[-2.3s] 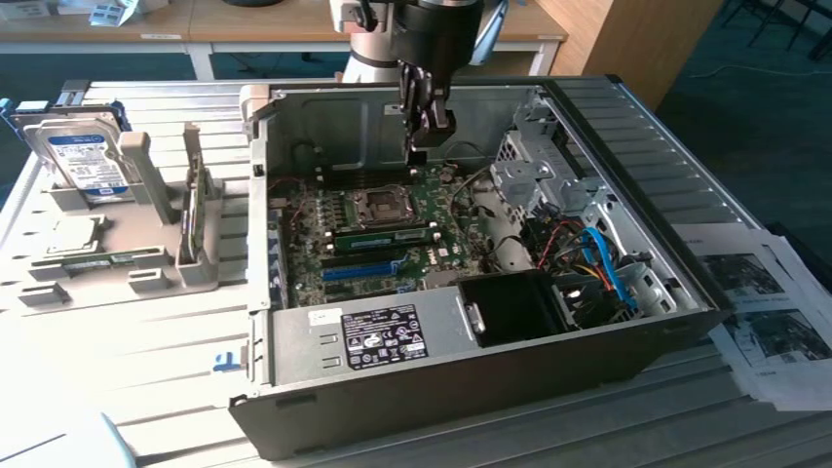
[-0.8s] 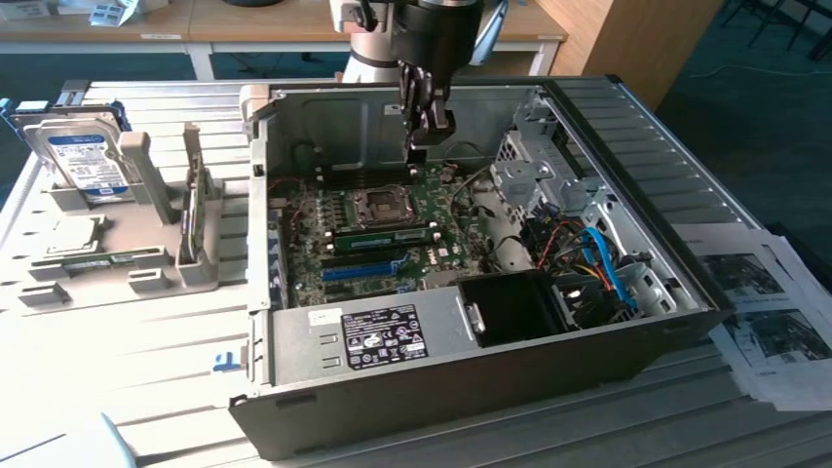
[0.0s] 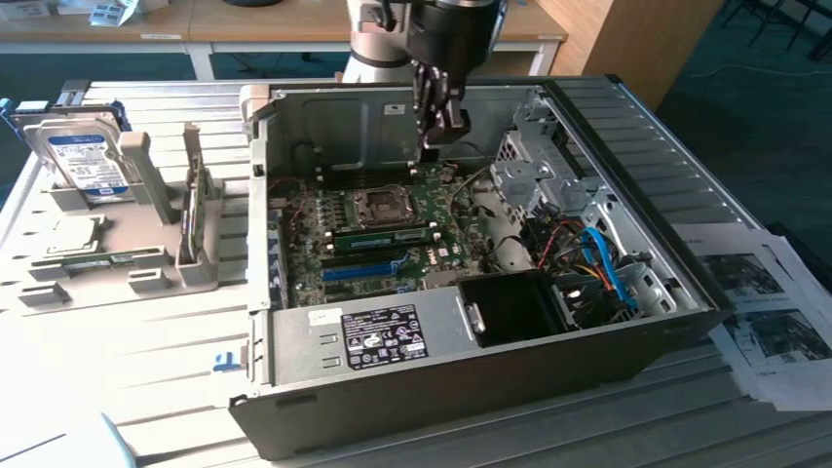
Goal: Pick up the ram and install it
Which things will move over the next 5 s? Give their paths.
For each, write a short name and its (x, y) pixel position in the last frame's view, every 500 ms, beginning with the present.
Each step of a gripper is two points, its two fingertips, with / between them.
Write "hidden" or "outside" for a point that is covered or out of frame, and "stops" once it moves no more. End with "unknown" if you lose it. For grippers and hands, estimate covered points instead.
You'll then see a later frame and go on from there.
black robot gripper: (429, 162)/(428, 159) (441, 162)/(440, 158) (449, 162)/(447, 158) (449, 164)/(447, 160) (449, 166)/(447, 162) (449, 168)/(447, 164) (448, 171)/(447, 167) (447, 175)/(446, 172) (446, 180)/(445, 176) (445, 185)/(444, 181) (444, 190)/(443, 186)

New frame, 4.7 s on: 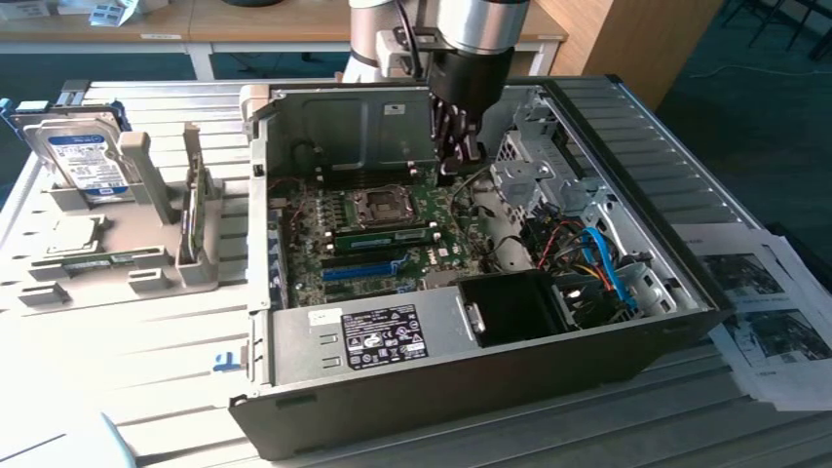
black robot gripper: (445, 187)/(443, 183) (444, 192)/(442, 188) (443, 196)/(441, 192) (442, 199)/(441, 195) (441, 204)/(440, 200) (440, 207)/(439, 203) (439, 211)/(438, 207) (439, 213)/(438, 209) stops

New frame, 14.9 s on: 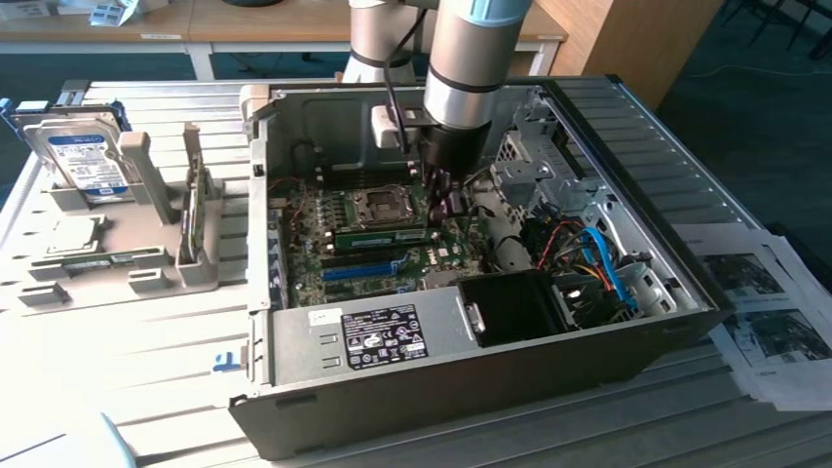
black robot gripper: (434, 230)/(433, 226) (434, 228)/(433, 225) (434, 227)/(433, 223) (434, 225)/(433, 221) (431, 225)/(430, 221) (426, 226)/(425, 222) (420, 227)/(419, 223) (411, 228)/(410, 224) (402, 229)/(401, 225) (392, 229)/(391, 225) (383, 230)/(381, 226)

